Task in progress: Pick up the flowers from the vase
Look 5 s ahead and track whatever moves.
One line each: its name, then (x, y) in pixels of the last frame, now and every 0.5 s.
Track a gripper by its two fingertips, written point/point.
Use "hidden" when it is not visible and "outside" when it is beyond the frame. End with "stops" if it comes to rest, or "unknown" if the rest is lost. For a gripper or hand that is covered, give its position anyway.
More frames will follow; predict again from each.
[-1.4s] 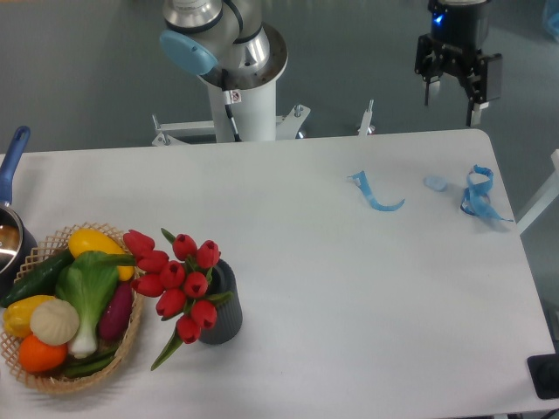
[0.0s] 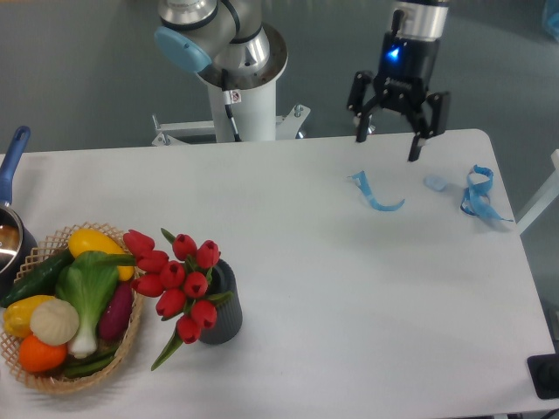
red tulip bouquet: (179, 283) (179, 283) (179, 283) (179, 283) (179, 283) (179, 283) (180, 284) (181, 285) (180, 263) (182, 237) (200, 209)
gripper: (412, 158)/(363, 141) (357, 196)/(309, 171) (300, 247)/(255, 214) (258, 276)/(218, 238) (226, 292)/(191, 252) (208, 302)/(176, 260) (199, 302)/(180, 276) (199, 297)/(188, 282) (194, 278)/(181, 264) (192, 260)/(176, 245) (205, 238)/(185, 223)

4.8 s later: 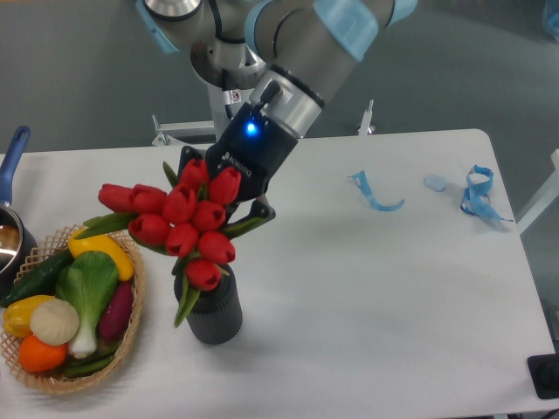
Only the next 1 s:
red tulip bouquet: (183, 223) (220, 191) (353, 197)
gripper: (188, 252)/(171, 237) (219, 226)/(199, 212) (360, 232)/(336, 222)

